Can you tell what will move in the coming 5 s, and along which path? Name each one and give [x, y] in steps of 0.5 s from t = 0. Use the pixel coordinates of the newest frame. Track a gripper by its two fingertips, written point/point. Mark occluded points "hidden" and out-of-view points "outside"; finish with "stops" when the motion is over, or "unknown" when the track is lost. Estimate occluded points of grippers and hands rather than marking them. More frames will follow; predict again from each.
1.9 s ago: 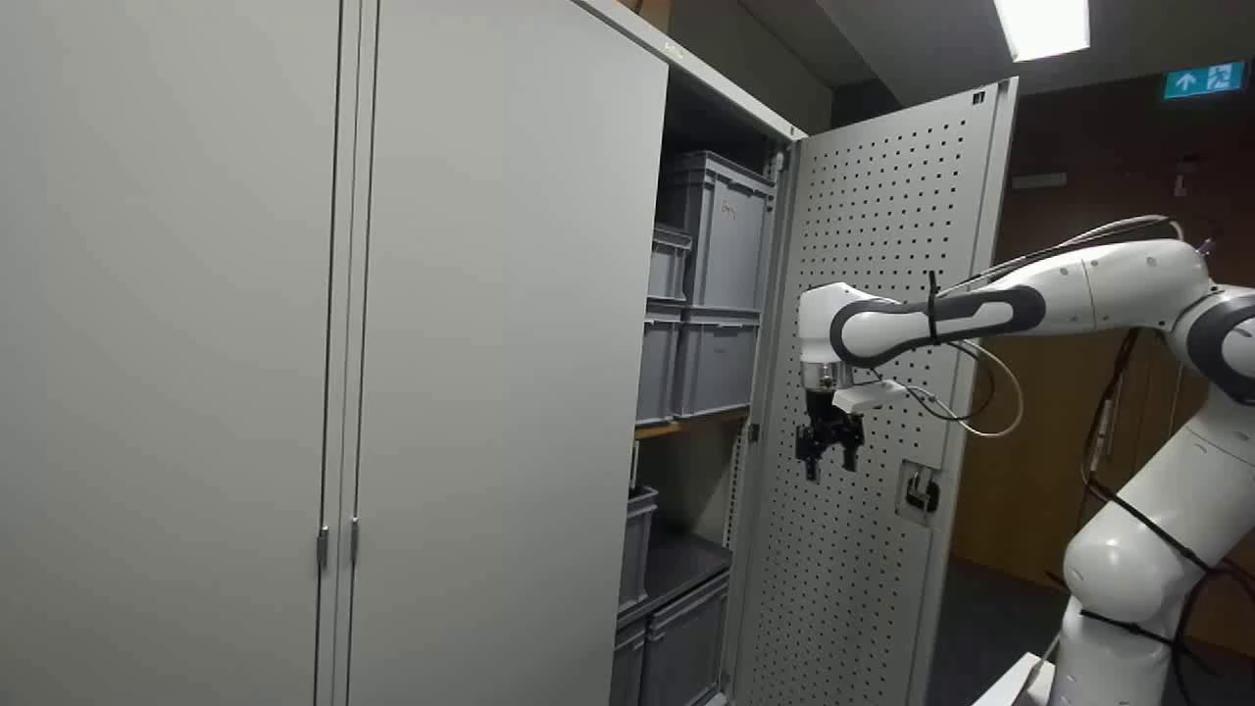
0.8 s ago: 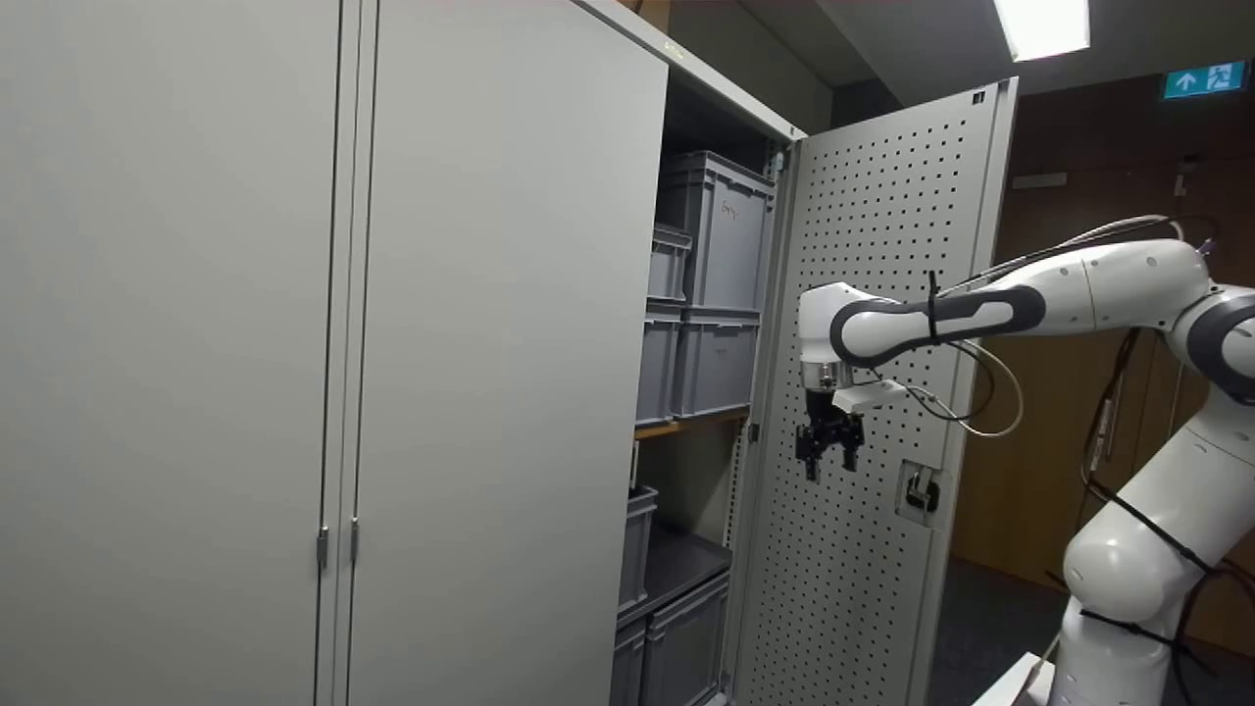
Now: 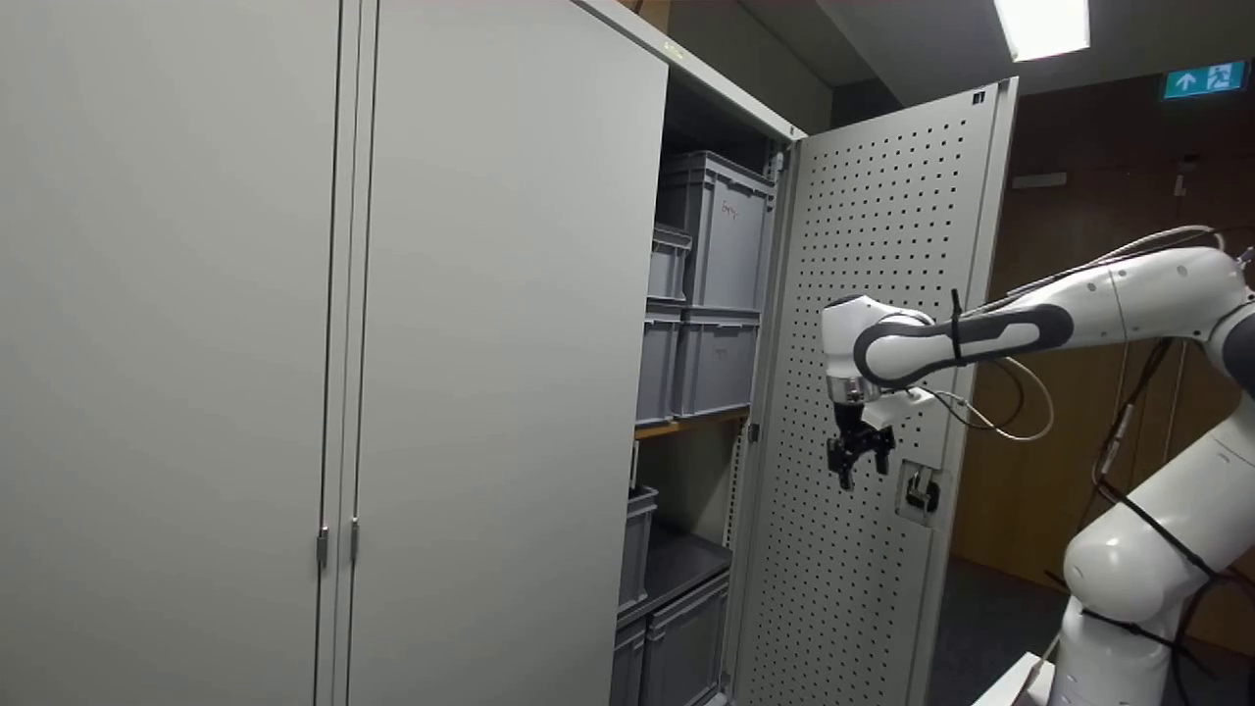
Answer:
gripper: [879, 473]/[846, 489] [904, 469]/[869, 482] [938, 464]/[901, 478] [967, 466]/[930, 479] [975, 470]/[940, 480] [973, 475]/[939, 484] [973, 470]/[939, 481] [971, 457]/[935, 466] [979, 444]/[941, 453] [988, 437]/[949, 444] [995, 428]/[955, 436]

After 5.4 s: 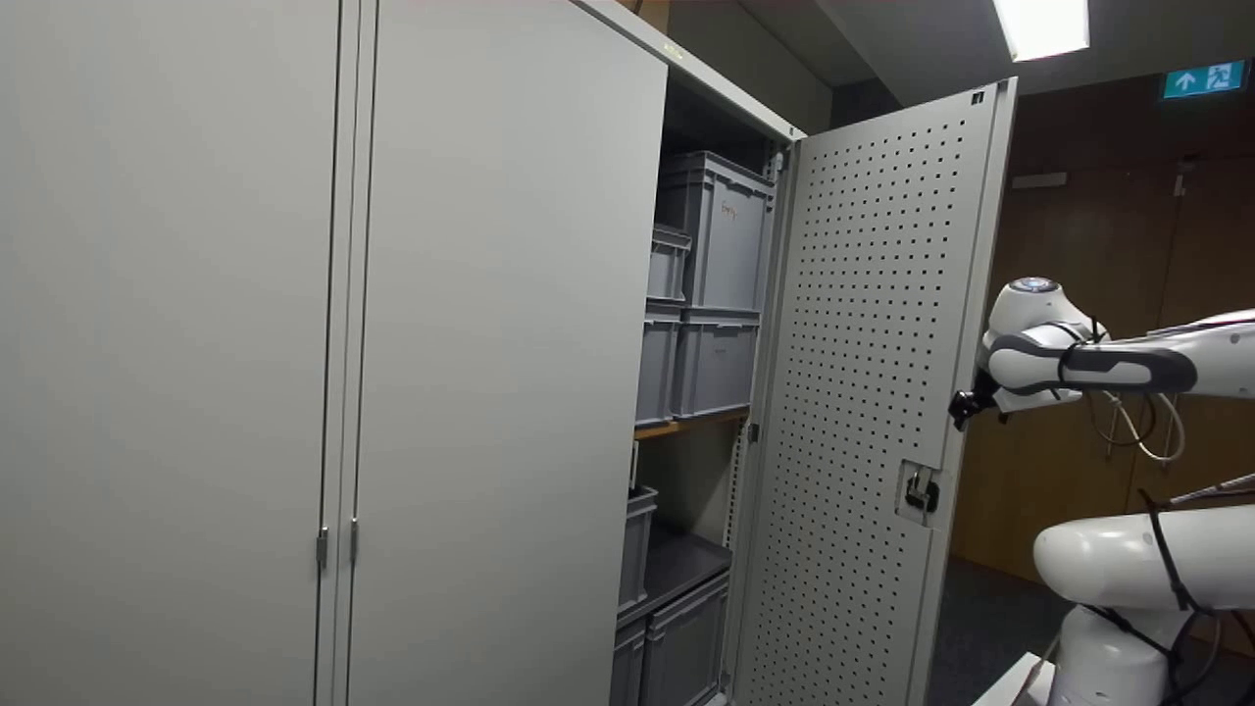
gripper: [999, 421]/[959, 428] [1006, 413]/[965, 420] [1006, 407]/[967, 415] [1008, 405]/[970, 412] [1006, 402]/[969, 408] [997, 403]/[962, 409] [984, 397]/[951, 402] [973, 390]/[942, 396] [966, 389]/[937, 396] [959, 388]/[932, 396] [954, 384]/[927, 392]

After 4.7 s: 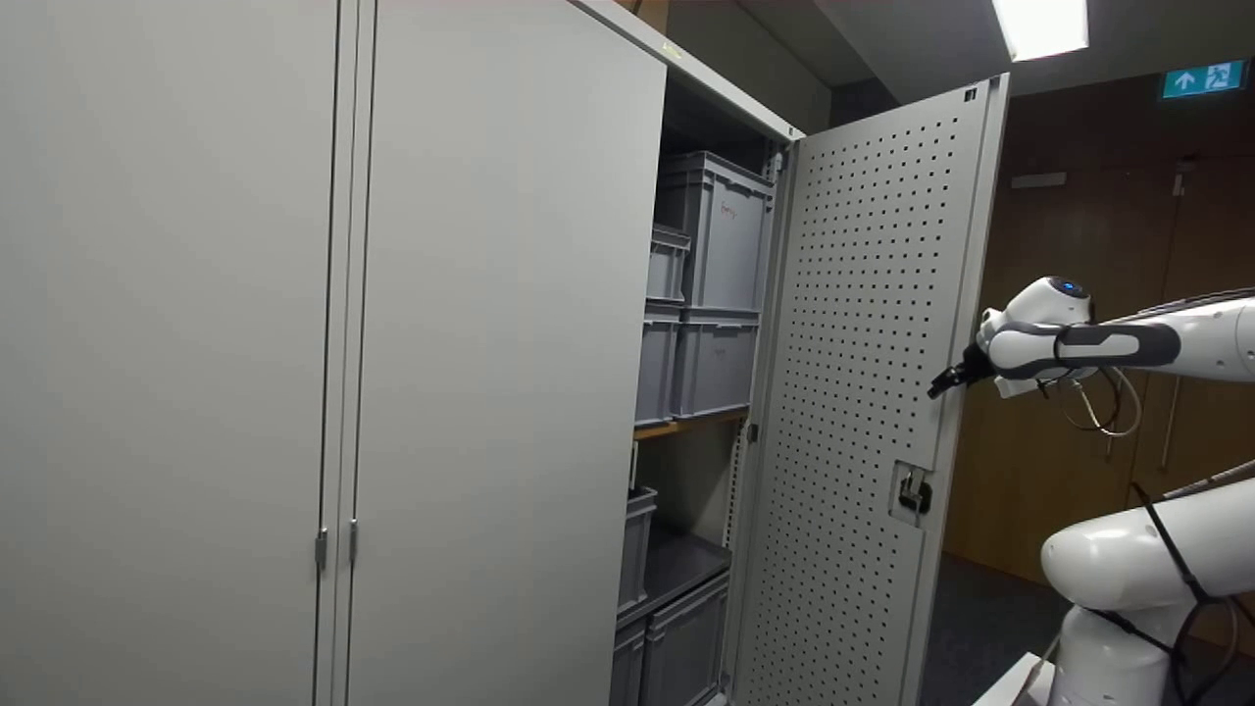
grey metal cabinet door: [857, 428] [853, 428] [849, 428] [844, 428] [840, 428] [836, 428] [832, 428] [826, 428] [820, 428] [815, 428] [810, 428]
gripper: [957, 387]/[930, 395] [950, 380]/[923, 388] [939, 374]/[913, 383] [928, 372]/[903, 381] [917, 370]/[893, 378] [908, 370]/[884, 377] [898, 369]/[875, 376] [887, 368]/[866, 374] [875, 367]/[855, 373] [865, 365]/[845, 371] [855, 363]/[836, 369]

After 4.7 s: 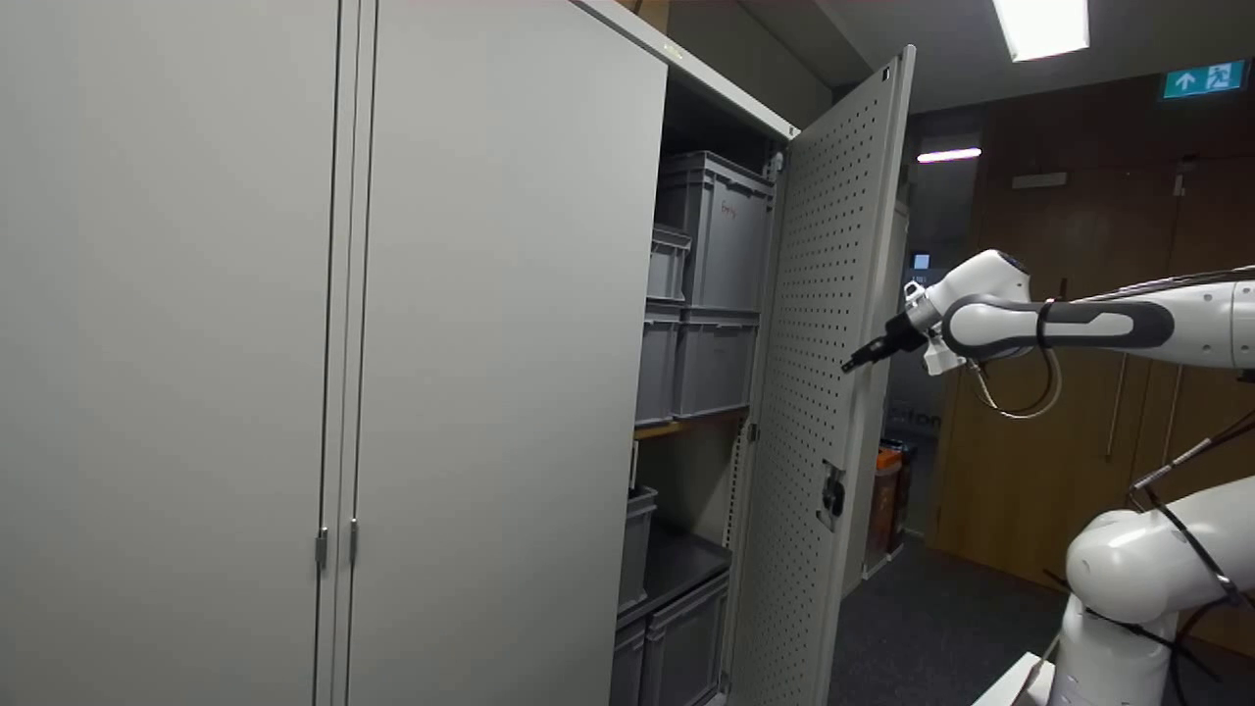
grey metal cabinet door: [814, 428] [806, 428] [799, 428] [793, 427] [787, 426] [781, 426] [776, 424] [770, 424] [764, 423] stops
gripper: [860, 364]/[841, 370] [848, 362]/[830, 368] [834, 360]/[816, 366] [819, 358]/[803, 365] [806, 357]/[790, 365] [795, 356]/[778, 364] [785, 362]/[768, 370] [777, 365]/[761, 373] [768, 363]/[751, 370] [758, 358]/[741, 366] [756, 358]/[739, 365]

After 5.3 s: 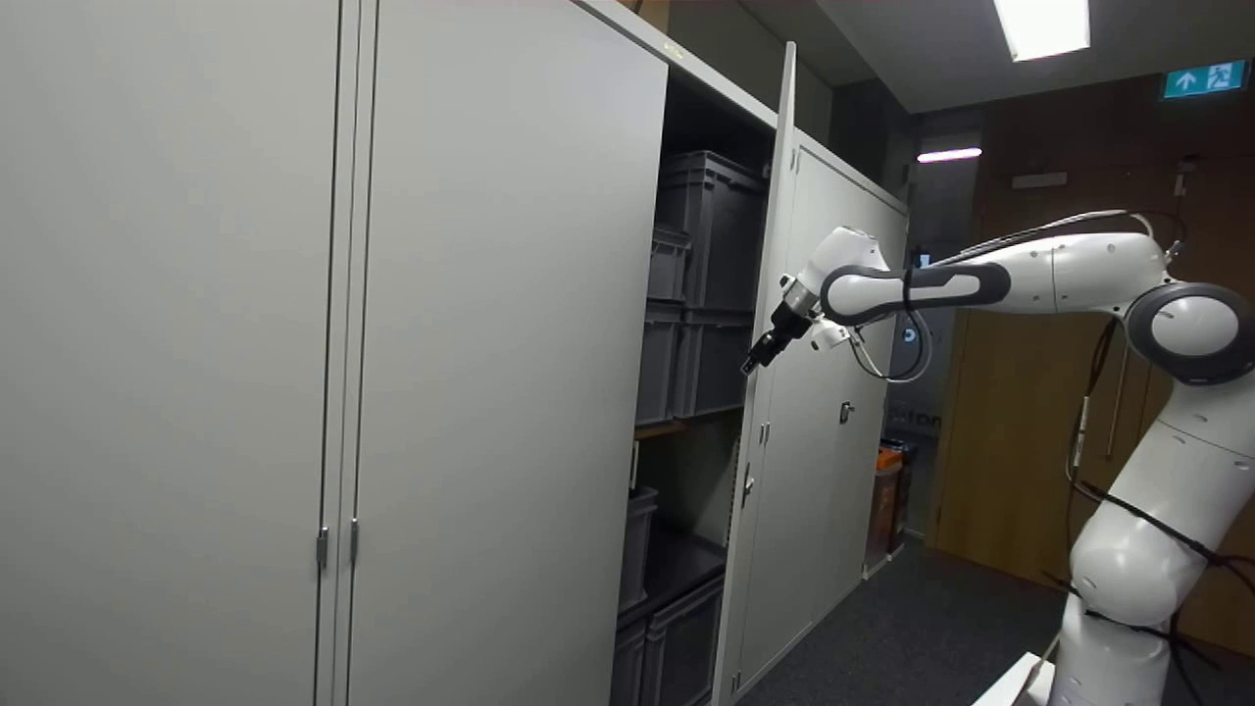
gripper: [760, 363]/[743, 371] [780, 385]/[764, 395] [805, 400]/[790, 411] [834, 406]/[815, 417] [844, 404]/[823, 413] [847, 406]/[825, 414] [847, 406]/[825, 414] [847, 407]/[825, 415] [839, 402]/[817, 410] [820, 391]/[801, 396] [806, 385]/[790, 389]

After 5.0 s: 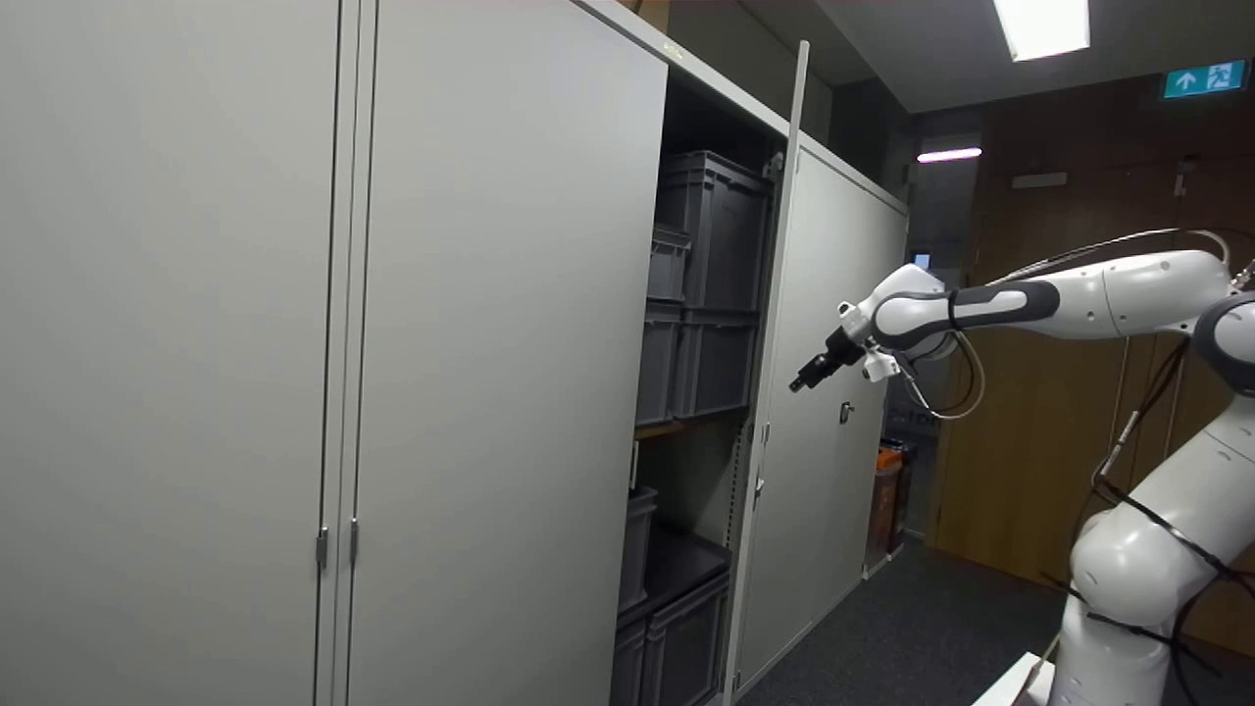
grey metal cabinet door: [765, 424] [765, 424] [765, 424] [763, 423] [758, 422] [753, 422] [746, 420] [740, 420] [736, 418] stops
gripper: [806, 385]/[790, 389] [798, 378]/[783, 383] [789, 374]/[776, 380] [779, 370]/[768, 377] [770, 369]/[759, 376] [761, 365]/[751, 372] [750, 364]/[738, 368] [740, 363]/[728, 367] [732, 363]/[720, 366] [725, 362]/[713, 366] [717, 368]/[705, 372]

